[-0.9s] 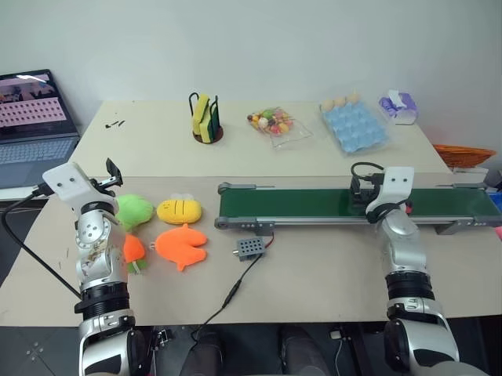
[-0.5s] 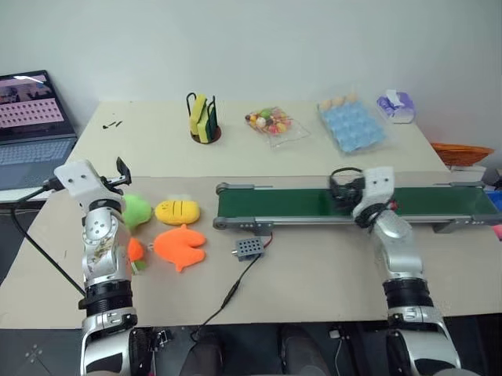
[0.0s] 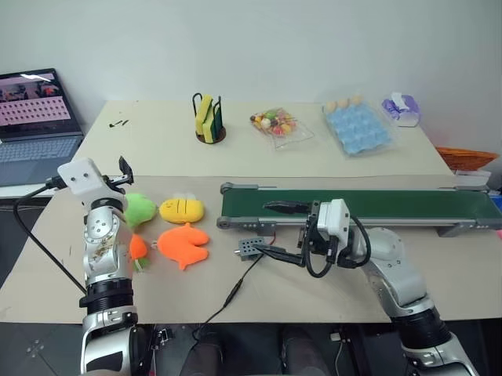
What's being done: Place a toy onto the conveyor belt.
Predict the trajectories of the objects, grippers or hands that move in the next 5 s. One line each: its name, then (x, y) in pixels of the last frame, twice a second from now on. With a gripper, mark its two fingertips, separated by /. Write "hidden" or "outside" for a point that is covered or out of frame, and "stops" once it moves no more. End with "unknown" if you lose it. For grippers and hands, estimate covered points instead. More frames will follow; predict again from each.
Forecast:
orange carrot plush toy: (130, 249) (129, 251) (129, 251) (135, 245) (139, 241) (139, 239) (139, 237) (139, 237) (140, 238) (146, 235) (155, 232)
green plush toy: (134, 210) (131, 211) (132, 211) (134, 210) (134, 209) (135, 208) (136, 207) (137, 207) (139, 208) (147, 206) (153, 205)
left gripper: (122, 156)/(105, 178) (122, 172)/(99, 190) (106, 227)/(96, 237) (123, 231)/(116, 241) (132, 229)/(127, 240) (125, 230)/(125, 240) (118, 231)/(124, 240) (115, 224)/(121, 234) (120, 220)/(120, 230) (141, 219)/(137, 230) (161, 217)/(156, 231)
right gripper: (263, 205)/(253, 247) (275, 198)/(256, 231) (266, 206)/(249, 241) (265, 221)/(252, 255) (266, 227)/(254, 261) (266, 228)/(253, 261) (265, 229)/(252, 261) (266, 229)/(252, 261) (267, 229)/(253, 261) (268, 228)/(253, 259) (269, 226)/(253, 256)

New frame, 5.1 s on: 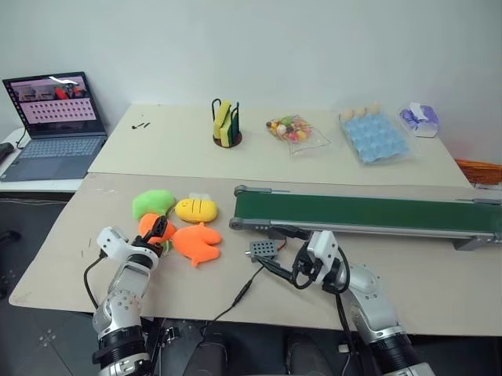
orange carrot plush toy: (156, 231) (160, 232) (162, 221) (191, 172) (227, 187) (237, 194) (243, 188) (254, 192) (240, 197) (275, 202) (314, 203)
green plush toy: (153, 204) (151, 205) (147, 204) (142, 204) (142, 204) (141, 204) (143, 204) (140, 204) (140, 204) (134, 208) (134, 208)
left gripper: (164, 216)/(158, 230) (162, 226)/(166, 239) (164, 218)/(176, 232) (194, 170)/(205, 200) (229, 177)/(224, 196) (239, 174)/(229, 204) (242, 164)/(235, 194) (252, 168)/(242, 201) (232, 175)/(226, 206) (246, 161)/(256, 199) (221, 146)/(239, 180)
right gripper: (269, 226)/(253, 255) (271, 225)/(254, 254) (272, 224)/(256, 252) (272, 221)/(255, 249) (272, 219)/(254, 246) (274, 219)/(255, 244) (274, 218)/(255, 244) (275, 217)/(256, 243) stops

